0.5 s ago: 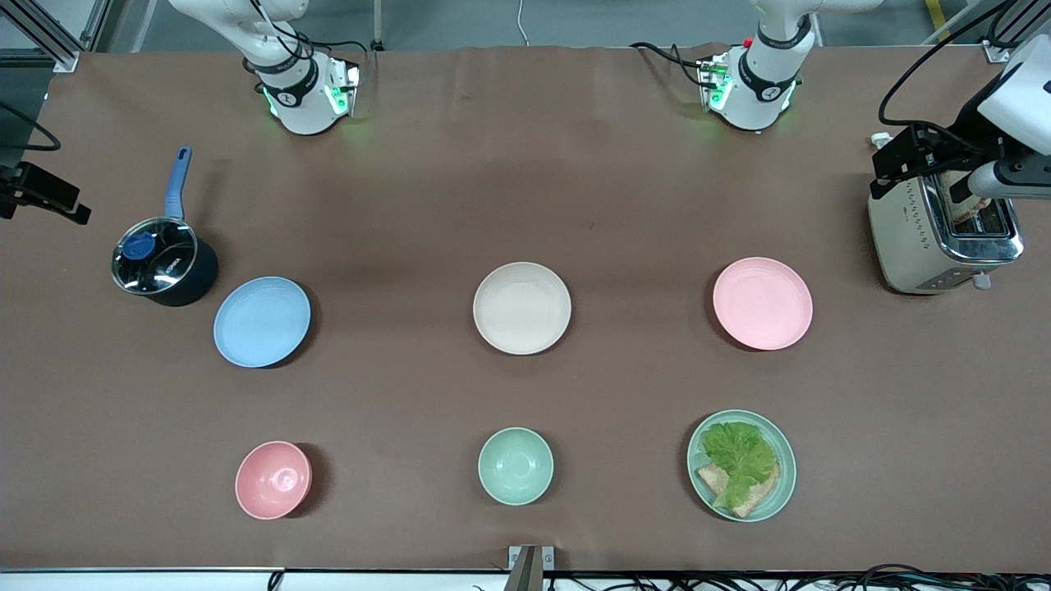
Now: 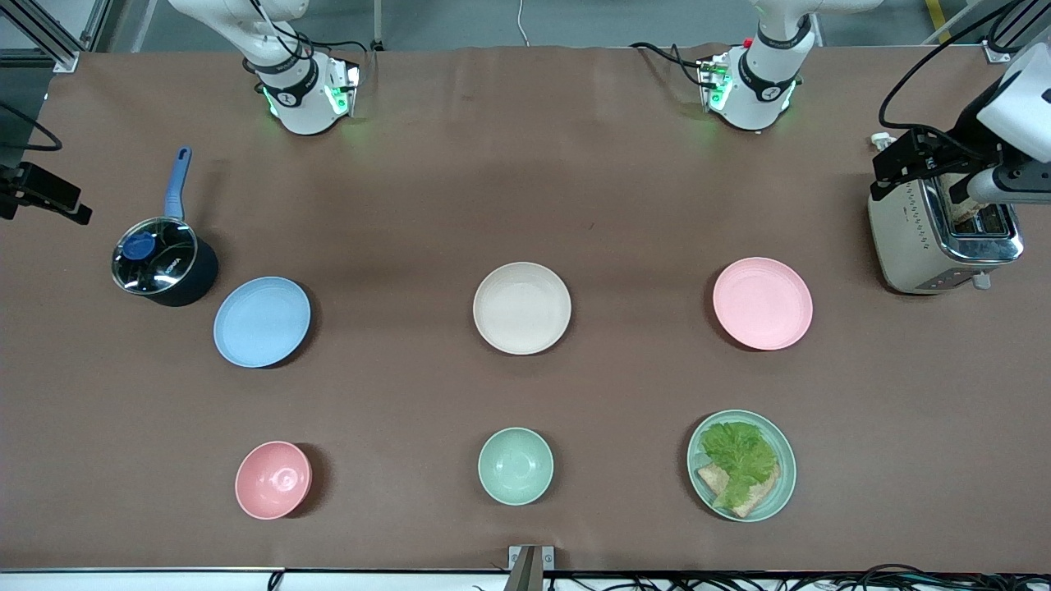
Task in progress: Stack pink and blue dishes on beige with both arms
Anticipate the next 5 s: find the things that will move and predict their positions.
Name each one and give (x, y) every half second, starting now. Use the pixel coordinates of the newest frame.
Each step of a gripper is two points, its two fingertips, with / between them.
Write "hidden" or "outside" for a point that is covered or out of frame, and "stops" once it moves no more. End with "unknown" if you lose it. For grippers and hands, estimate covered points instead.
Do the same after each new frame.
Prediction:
pink plate: (762, 304) (762, 304) (762, 304) (762, 304) (763, 304) (761, 306) (727, 305) (634, 290) (575, 294) (527, 299) (522, 305)
blue plate: (261, 322) (261, 322) (261, 322) (261, 322) (262, 322) (266, 321) (264, 318) (260, 312) (317, 308) (367, 303) (399, 301)
robot's left gripper: (877, 195)/(949, 197) (898, 240)/(959, 240) (862, 294)/(902, 299) (826, 301)/(852, 305) (804, 304)/(824, 307) (807, 305)/(808, 306) (785, 310)/(786, 310) (670, 283)/(672, 284) (593, 277)/(595, 277) (573, 294)/(575, 294) (556, 302)/(572, 300)
robot's right gripper: (18, 213)/(87, 218) (65, 256)/(126, 260) (130, 316)/(172, 312) (199, 323)/(231, 317) (218, 317)/(243, 312) (231, 317)/(233, 317) (230, 315)/(232, 315) (203, 298)/(204, 299) (273, 289)/(276, 290) (317, 286)/(320, 286) (346, 287)/(349, 288)

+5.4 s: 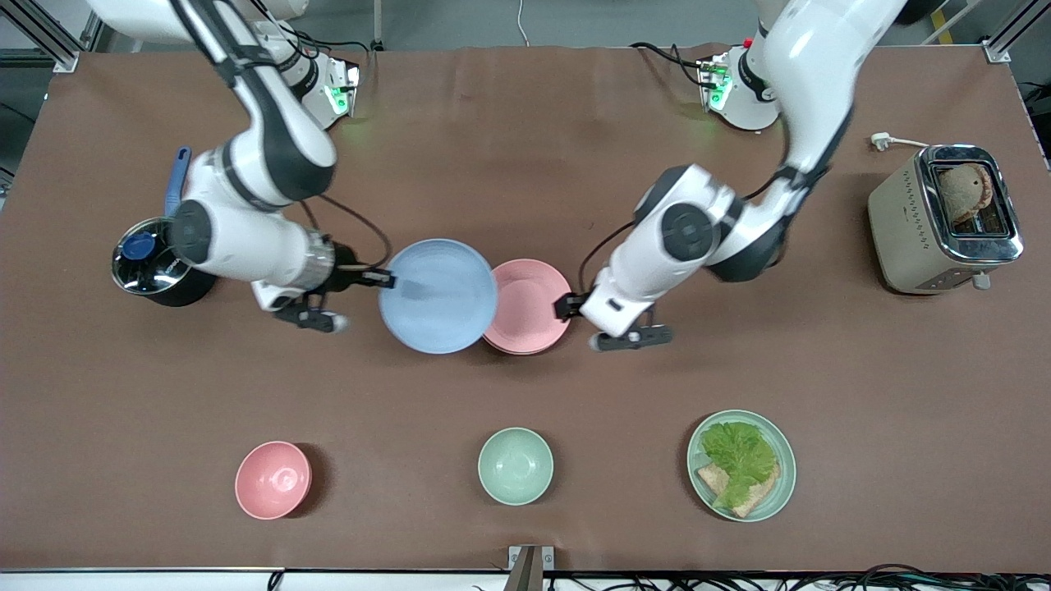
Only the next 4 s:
blue plate: (438, 295) (514, 287) (521, 291) stops
robot's left gripper: (563, 317)/(607, 313) (724, 304)/(781, 298) (872, 217)/(941, 211) (911, 178)/(985, 170) (905, 195)/(978, 186) (914, 190)/(989, 184) (914, 187)/(989, 182) stops
robot's right gripper: (389, 282)/(391, 282) (469, 277)/(471, 277) (483, 280)/(486, 281) (480, 280)/(486, 280) (448, 292)/(482, 293) (253, 278)/(305, 289) (55, 227)/(116, 243) (26, 209)/(95, 217) (29, 210)/(99, 217)

